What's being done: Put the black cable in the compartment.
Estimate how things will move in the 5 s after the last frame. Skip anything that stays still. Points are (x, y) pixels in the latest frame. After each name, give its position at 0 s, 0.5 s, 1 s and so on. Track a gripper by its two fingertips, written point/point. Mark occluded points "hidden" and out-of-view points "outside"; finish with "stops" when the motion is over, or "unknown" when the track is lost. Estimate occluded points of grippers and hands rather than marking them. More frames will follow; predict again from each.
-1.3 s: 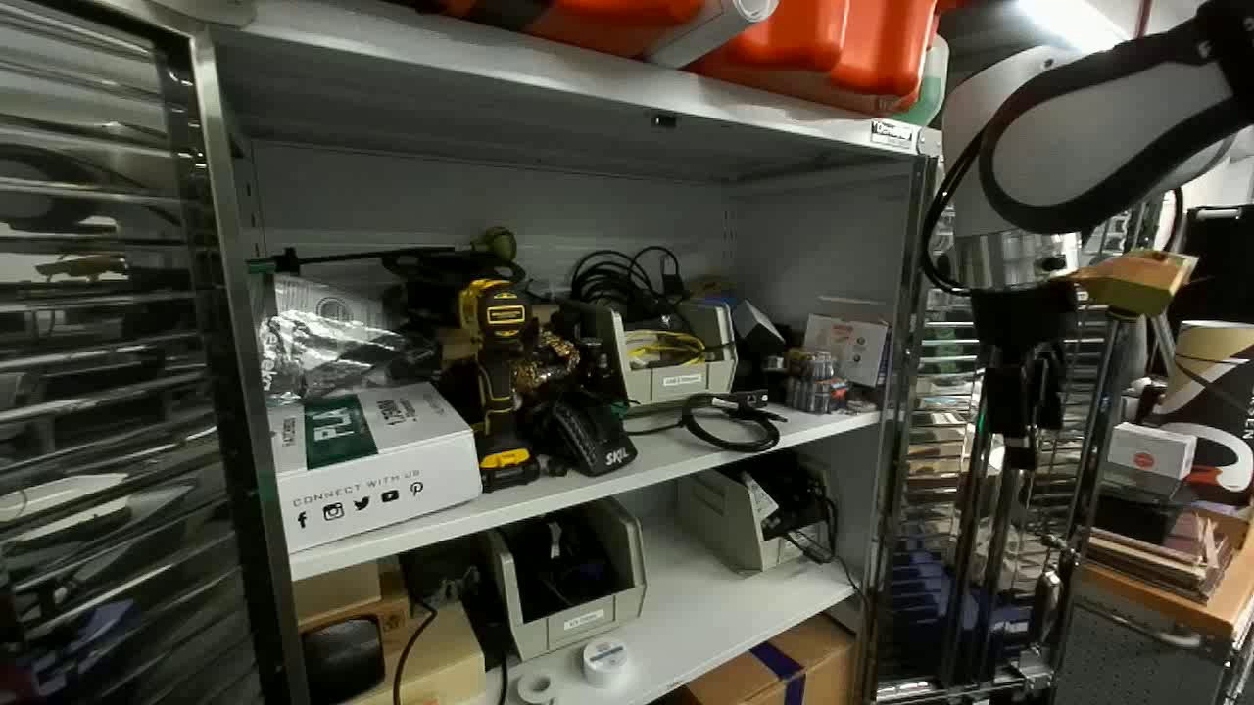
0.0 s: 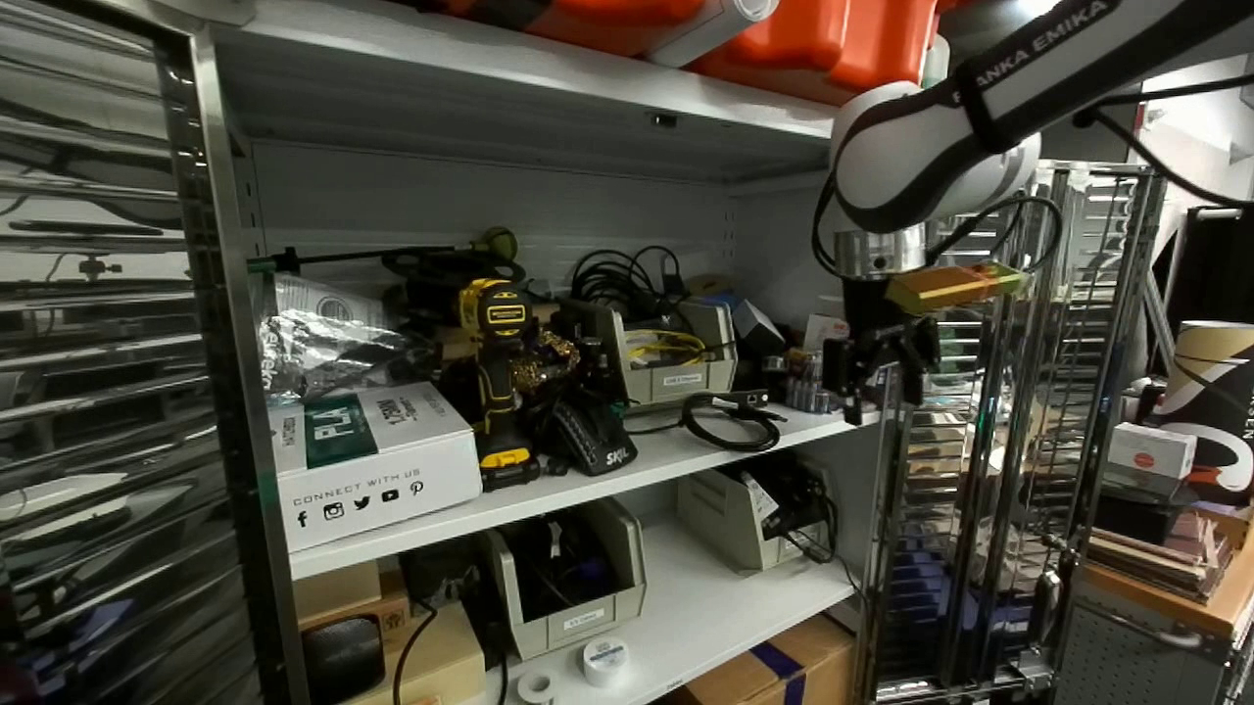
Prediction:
coiled black cable: (729, 423) (729, 423) (729, 423) (729, 423) (729, 423) (727, 427) (756, 410) (750, 376) (721, 331) (686, 309) (664, 325)
gripper: (914, 406)/(860, 426) (839, 399)/(779, 412) (794, 413)/(735, 419) (797, 425)/(738, 432) (797, 433)/(749, 439) (778, 439)/(765, 441) (811, 427)/(801, 429) (818, 394)/(807, 394) (772, 349)/(762, 348) (732, 313)/(723, 312) (688, 328)/(680, 327)

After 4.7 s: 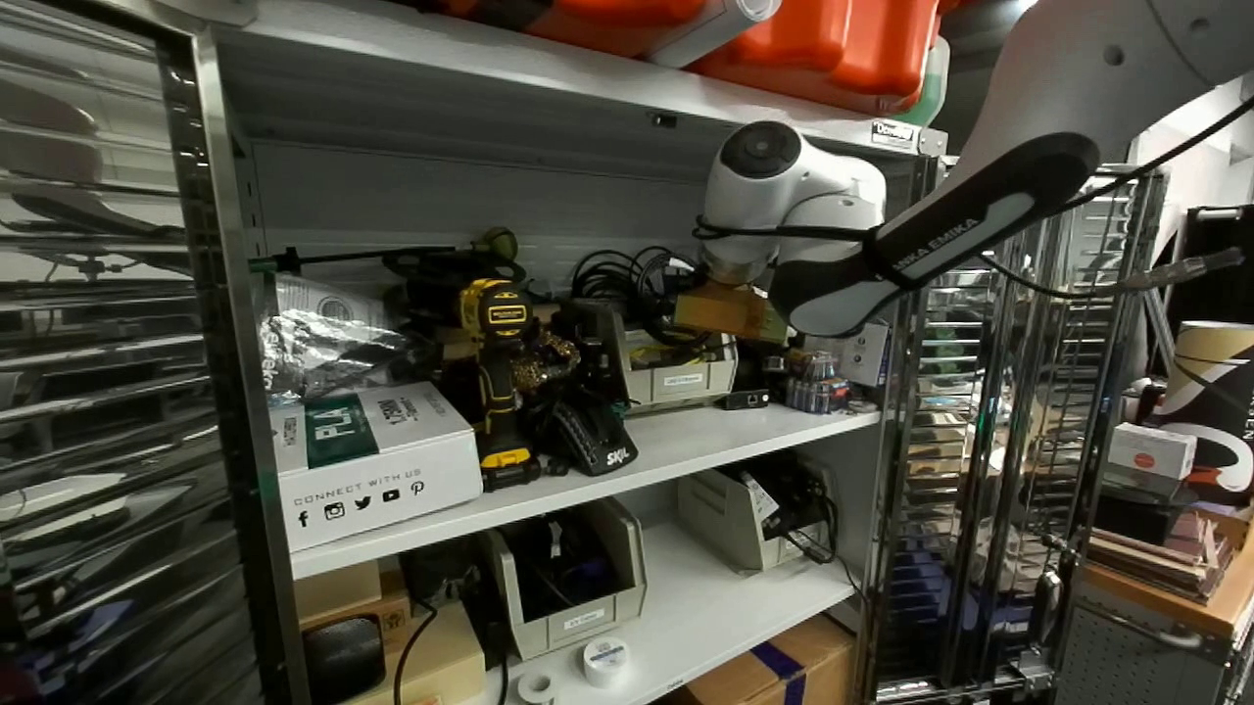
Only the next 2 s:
coiled black cable: (672, 309) (661, 331) stops
gripper: (718, 320)/(709, 318) (681, 326)/(672, 324) (697, 311)/(664, 307) (749, 306)/(692, 302) (823, 353)/(755, 351)

